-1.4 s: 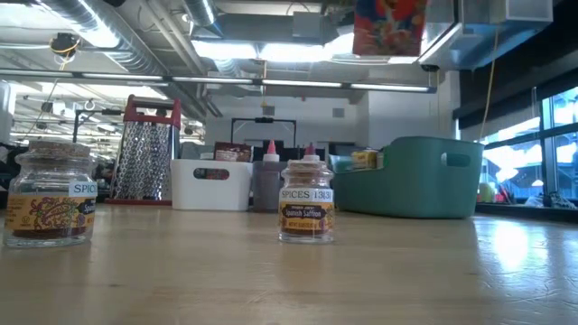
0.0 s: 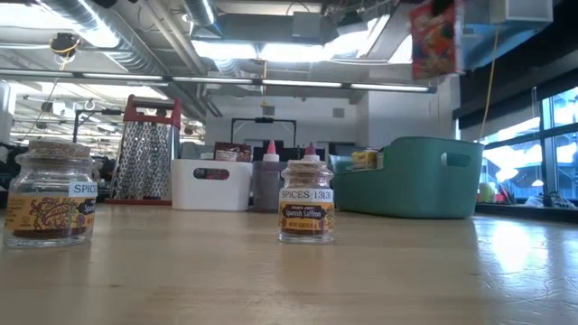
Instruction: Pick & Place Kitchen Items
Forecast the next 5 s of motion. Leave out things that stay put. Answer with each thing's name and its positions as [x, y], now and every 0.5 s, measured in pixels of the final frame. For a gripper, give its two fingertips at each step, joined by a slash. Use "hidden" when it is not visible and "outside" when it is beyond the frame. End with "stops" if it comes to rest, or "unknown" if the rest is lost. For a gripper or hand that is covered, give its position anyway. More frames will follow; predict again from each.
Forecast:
red Froot Loops box: [437, 39] [418, 74] [399, 109] [393, 137] [396, 158] [397, 163] [398, 169] stops
robot's left gripper: [135, 1]/[111, 7] [135, 1]/[113, 6] [139, 2]/[117, 8] outside/[114, 5] outside/[114, 5] outside/[114, 5] outside/[113, 5] outside/[114, 5] outside/[116, 1] outside [98, 15]/[41, 3]
robot's right gripper: [434, 1]/[440, 5] [441, 24]/[448, 32] [394, 62]/[403, 66] [391, 107]/[401, 107] [387, 131]/[398, 129] [387, 134]/[405, 130] [385, 131]/[407, 126] [372, 85]/[388, 87] outside/[388, 20] outside/[415, 5] outside/[418, 25]

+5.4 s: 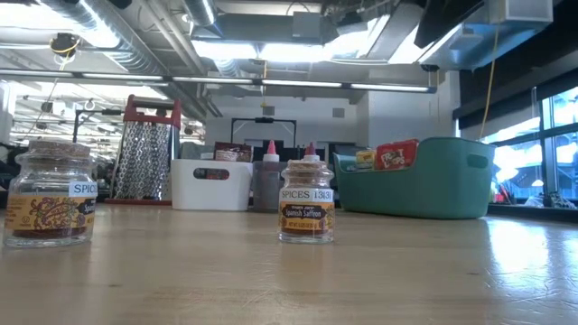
robot's left gripper: [123, 7]/[78, 3] [130, 10]/[65, 1] [144, 2]/[84, 2] [143, 1]/[81, 1] [141, 3]/outside [119, 19]/[34, 4] [97, 105]/outside [115, 124]/[14, 122] [119, 125]/[21, 124] [122, 129]/[25, 131] [109, 158]/[6, 167]
robot's right gripper: outside/[419, 28] outside/[415, 24] outside/[411, 24] outside/[408, 24] outside/[408, 24] outside/[405, 24] outside/[403, 22] outside/[401, 22] [418, 10]/[399, 33] [418, 9]/[399, 32] [413, 2]/[393, 26]

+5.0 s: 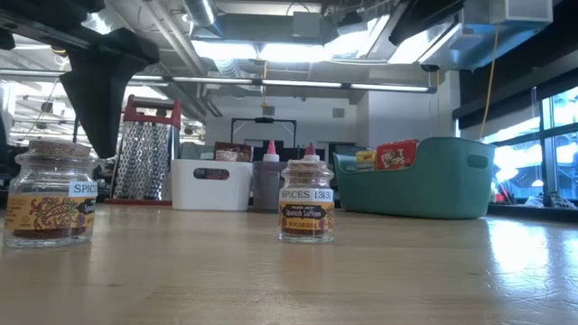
glass saffron jar: [51, 194] [51, 194] [51, 194] [51, 194] [50, 194] [42, 194] [34, 193] [38, 167] [88, 38] [142, 50] [197, 97]
robot's left gripper: [109, 158]/[6, 167] [102, 154]/outside [97, 181]/outside [98, 182]/outside [99, 204]/outside [102, 203]/outside [87, 205]/[17, 214] [66, 196]/outside [104, 65]/[55, 46] [189, 58]/[172, 54] [207, 101]/[203, 98]
robot's right gripper: [413, 2]/[393, 26] outside/[391, 24] [405, 1]/[387, 24] outside/[385, 22] outside/[385, 22] outside/[385, 21] outside/[385, 21] outside/[385, 21] outside/[388, 20] outside/[389, 19] outside/[403, 11]

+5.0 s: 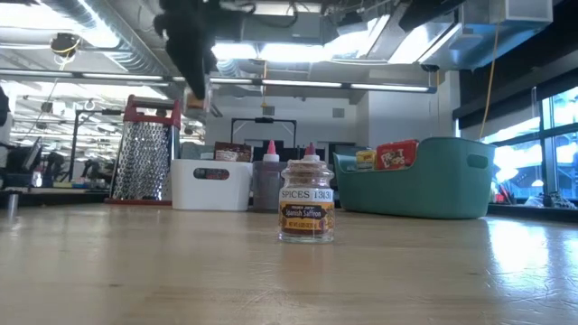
glass saffron jar: [197, 97] [190, 140] [191, 146] [193, 164] [195, 175] [197, 181] hidden hidden hidden hidden hidden
robot's left gripper: [207, 101]/[203, 98] [196, 147]/[196, 147] [197, 150]/[201, 150] [196, 172]/[198, 173] [200, 178]/[203, 179] [202, 177]/[206, 178] [212, 130]/[217, 126] [117, 74]/[124, 51] [127, 54]/[115, 35] [129, 37]/[102, 8] [154, 7]/outside
robot's right gripper: outside/[403, 11] outside/[396, 4] outside/[396, 7] outside/[394, 15] outside/[394, 15] outside/[395, 15] outside/[394, 15] outside/[401, 9] outside/[396, 3] outside/[396, 2] outside/[388, 6]

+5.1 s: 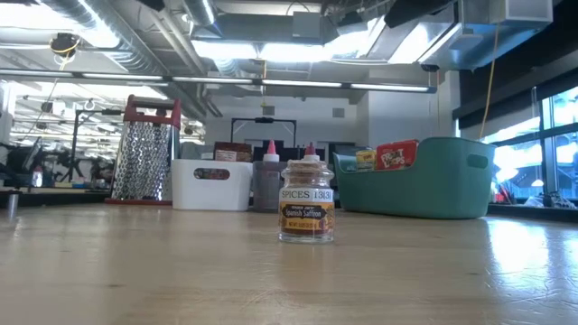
robot's left gripper: [160, 8]/outside [162, 8]/outside [168, 22]/outside [173, 45]/[155, 31] [181, 43]/[162, 35] [187, 51]/[170, 45] [194, 59]/[179, 54] [204, 61]/[190, 60] [225, 57]/[208, 51] [212, 55]/[192, 35] [162, 46]/[126, 10]
robot's right gripper: outside/[388, 6] outside outside outside outside outside outside outside outside outside outside

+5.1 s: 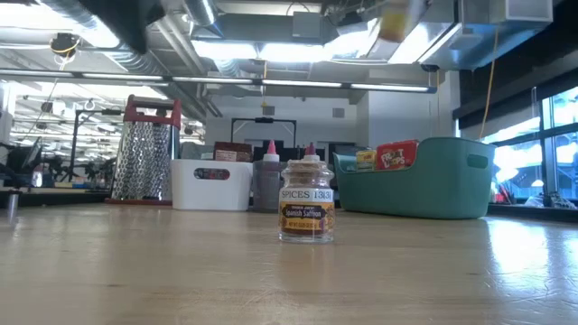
yellow squeeze bottle: [398, 11] [317, 56] [309, 103] [303, 145] [305, 165] [303, 171] [302, 177] [299, 181] stops
robot's left gripper: [146, 52]/[103, 15] [133, 31]/outside [144, 29]/outside [145, 29]/outside stops
robot's right gripper: outside [316, 42]/[318, 49] [304, 108]/[308, 111] [302, 137]/[305, 139] [312, 152]/[316, 154] [314, 152]/[318, 154] [314, 163]/[319, 164] [311, 162]/[316, 164] [313, 162]/[320, 163] [313, 113]/[320, 116] [307, 10]/[309, 28]

